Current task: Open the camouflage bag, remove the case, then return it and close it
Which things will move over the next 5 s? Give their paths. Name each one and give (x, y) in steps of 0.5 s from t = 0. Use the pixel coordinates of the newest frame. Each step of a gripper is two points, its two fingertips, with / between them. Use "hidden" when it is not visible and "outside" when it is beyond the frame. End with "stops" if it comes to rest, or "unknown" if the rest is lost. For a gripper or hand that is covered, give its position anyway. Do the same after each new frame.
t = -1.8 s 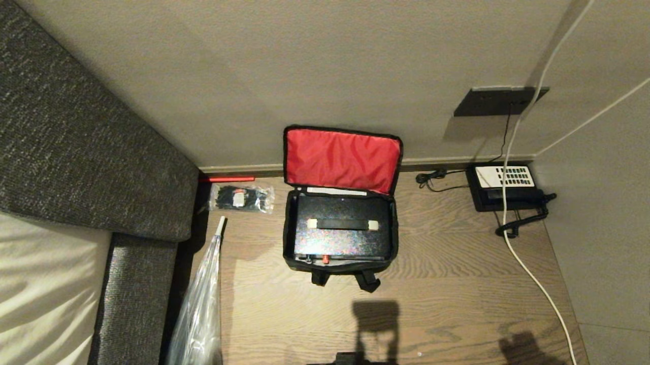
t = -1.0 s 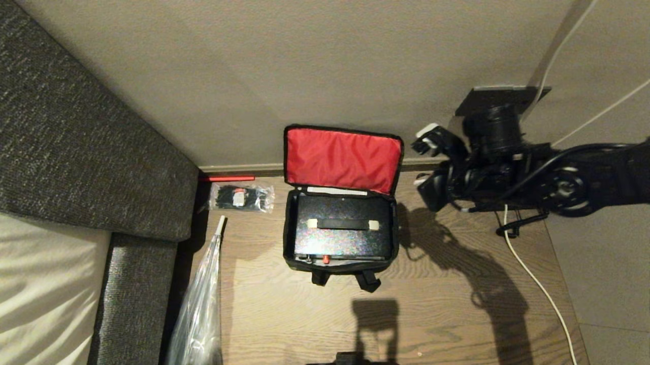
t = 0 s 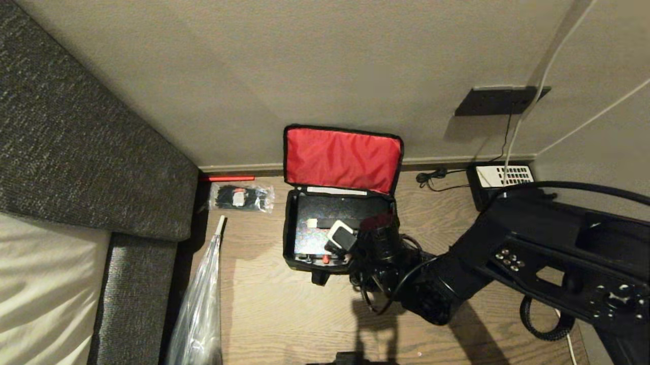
robot's right gripper: (347, 254)/(365, 226) (343, 261)/(360, 227) (346, 261)/(362, 224) (355, 252)/(368, 214) (351, 236)/(358, 199) (350, 243)/(355, 208) (345, 243)/(351, 210) (345, 233)/(351, 202) (347, 231)/(351, 200) (347, 221)/(353, 191) (348, 218)/(354, 189)

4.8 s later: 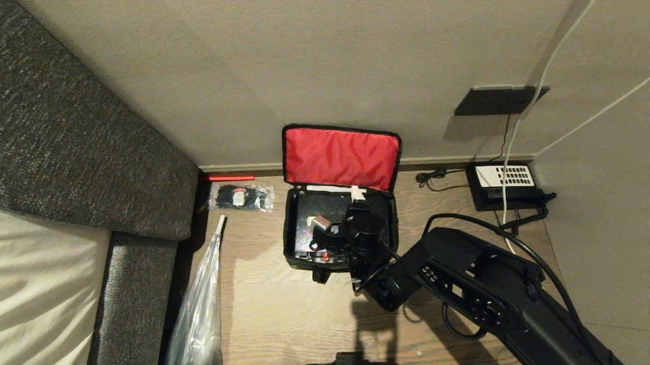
camouflage bag with red lining: (340, 200) (341, 198) (342, 196) (342, 195) (337, 198) (334, 200) (334, 199) (333, 197) (333, 198) (332, 198) (327, 206)
black case with handle: (342, 226) (344, 224) (346, 221) (347, 219) (341, 225) (337, 227) (337, 225) (331, 215) (331, 219) (329, 226) (321, 232)
robot's right gripper: (348, 219)/(355, 189) (348, 218)/(353, 189) (348, 215)/(352, 193) (349, 201)/(349, 199) (346, 204)/(347, 201) (336, 208)/(336, 205) (337, 208)/(338, 206) (331, 194)/(332, 191) (333, 198)/(334, 196) (327, 206)/(329, 203) (320, 217)/(321, 214)

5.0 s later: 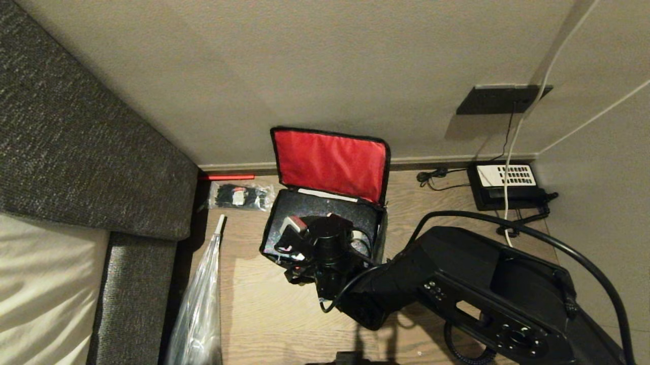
camouflage bag with red lining: (327, 206) (327, 210) (327, 213) (328, 207) (329, 201) (333, 204) (339, 209) (344, 210) (352, 210) (347, 201) (342, 193)
black case with handle: (321, 232) (320, 239) (319, 243) (323, 237) (326, 229) (328, 231) (331, 238) (335, 238) (344, 238) (342, 226) (337, 214)
robot's right gripper: (320, 217)/(321, 214) (315, 229)/(317, 226) (316, 231)/(318, 228) (320, 221)/(321, 218) (323, 204)/(324, 201) (325, 215)/(326, 212) (327, 222)/(329, 220) (338, 225)/(339, 222) (347, 225)/(348, 223) (342, 208)/(343, 205) (339, 195)/(340, 192)

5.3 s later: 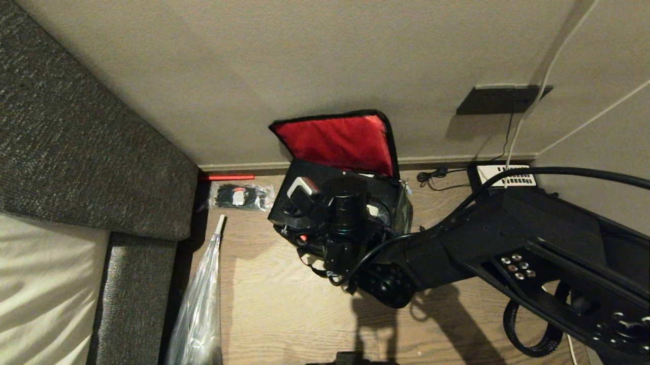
camouflage bag with red lining: (340, 190) (328, 197) (324, 205) (328, 206) (325, 209) (336, 211) (347, 210) (357, 208) (366, 205) (368, 201) (376, 189)
black case with handle: (334, 208) (321, 213) (317, 226) (321, 232) (315, 236) (328, 239) (339, 238) (350, 235) (361, 233) (364, 226) (370, 208)
robot's right gripper: (333, 187)/(335, 184) (317, 194)/(319, 191) (314, 201)/(317, 198) (315, 216)/(318, 213) (310, 226)/(312, 223) (329, 232)/(330, 229) (347, 219)/(348, 217) (359, 215)/(360, 212) (365, 219)/(366, 216) (365, 212)/(366, 209) (368, 178)/(369, 177)

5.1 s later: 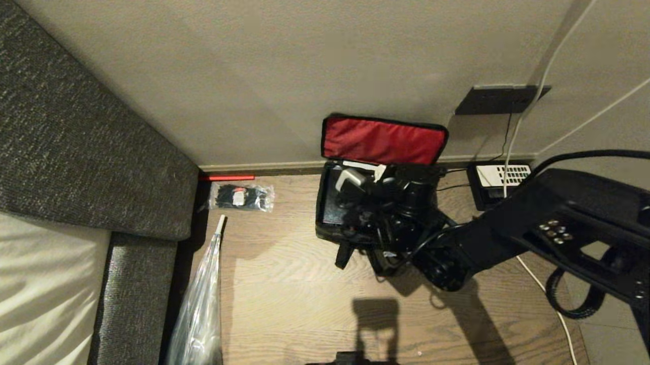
robot's right gripper: (372, 170)/(373, 169) (383, 187)/(383, 186) (396, 223)/(397, 222) (386, 229)/(393, 211) (383, 228)/(390, 198) (374, 209)/(387, 180) (369, 211)/(381, 183) (364, 210)/(374, 183) (365, 199)/(374, 173) (365, 194)/(376, 168) (366, 190)/(373, 175)

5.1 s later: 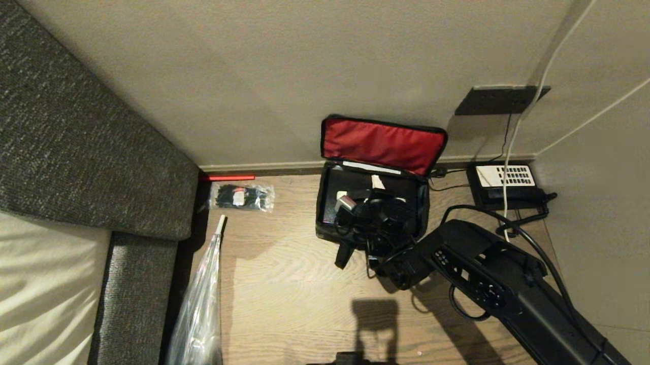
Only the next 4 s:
camouflage bag with red lining: (378, 187) (380, 187) (374, 184) (368, 181) (365, 181) (367, 185) (369, 189) stops
black case with handle: (371, 204) (372, 204) (369, 198) (365, 189) (365, 187) (368, 192) (367, 200) stops
robot's right gripper: (366, 190)/(372, 177) (367, 187)/(368, 185) (364, 175)/(365, 173) (358, 166)/(359, 163) (359, 151)/(360, 148) (365, 165)/(366, 162) (363, 177)/(365, 174) stops

